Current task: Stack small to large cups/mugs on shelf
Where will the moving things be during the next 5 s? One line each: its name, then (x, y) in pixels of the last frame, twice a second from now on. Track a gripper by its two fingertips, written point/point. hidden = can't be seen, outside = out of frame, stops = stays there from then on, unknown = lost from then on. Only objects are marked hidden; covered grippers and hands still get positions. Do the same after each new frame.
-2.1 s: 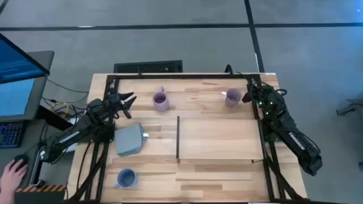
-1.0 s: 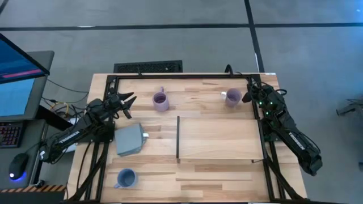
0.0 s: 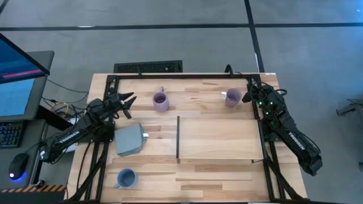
robot's right gripper: (247, 84)/(250, 84) (247, 84)/(250, 84) (247, 84)/(250, 84) (247, 84)/(250, 84) (247, 84)/(250, 84) (247, 84)/(250, 84) (247, 83)/(251, 83) (247, 83)/(251, 83) (247, 83)/(251, 83) (251, 77)/(254, 75) (252, 67)/(255, 63)

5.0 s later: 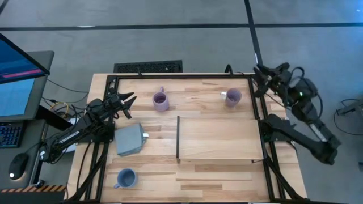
robot's right gripper: (252, 67)/(255, 63) (224, 53)/(227, 49) (193, 60)/(194, 55) (168, 72)/(169, 67) (158, 85)/(159, 80) (154, 89)/(155, 85) (157, 89)/(158, 85) (160, 92)/(161, 88) (160, 94)/(163, 87) (159, 95)/(163, 88) (162, 95)/(166, 88)

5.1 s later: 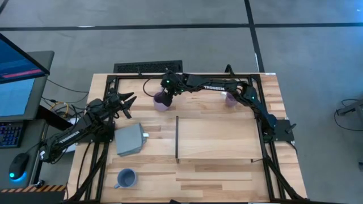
large purple ribbed mug: (161, 101) (164, 102) (164, 104) (164, 106) (164, 107) (172, 110) (183, 123) (192, 138) (190, 145) (194, 152) (199, 143)
robot's right gripper: (163, 95)/(166, 89) (164, 94)/(165, 92) (165, 95)/(165, 95) (162, 96)/(163, 96) (162, 97)/(162, 96) (172, 95)/(172, 95) (193, 111)/(193, 110) (196, 125)/(196, 124) (197, 134)/(198, 134) (203, 146)/(203, 146) (210, 135)/(210, 135)

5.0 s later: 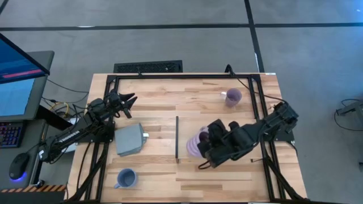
large purple ribbed mug: (199, 143) (203, 141) (214, 141) (219, 139) (216, 135) (217, 131) (220, 134) (223, 139) stops
robot's right gripper: (210, 135)/(210, 135) (215, 132)/(215, 132) (229, 136)/(229, 136) (236, 137)/(236, 137) (225, 125)/(225, 124) (223, 119)/(224, 119) (224, 123)/(224, 122) (226, 130)/(226, 129) stops

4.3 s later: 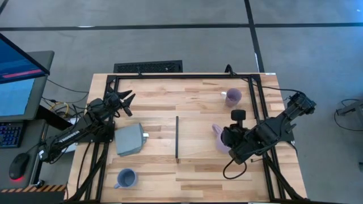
robot's right gripper: (226, 129)/(226, 127) (227, 131)/(227, 128) (227, 132)/(227, 128) (225, 133)/(226, 126) (220, 145)/(221, 138) (211, 156)/(213, 149) (217, 154)/(220, 149) (224, 155)/(227, 150) (224, 156)/(227, 150) (225, 157)/(228, 151) (227, 159)/(230, 154)

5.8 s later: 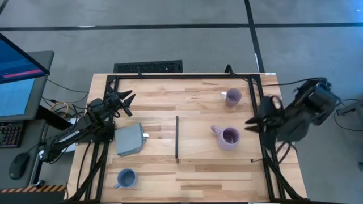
robot's right gripper: (245, 128)/(246, 122) (255, 131)/(254, 124) (249, 130)/(249, 124) (236, 130)/(236, 124) (220, 121)/(222, 115) (216, 126)/(218, 121) (217, 131)/(219, 125) (219, 138)/(220, 132) (221, 140)/(222, 134) (215, 140)/(216, 134) (214, 141)/(215, 136)

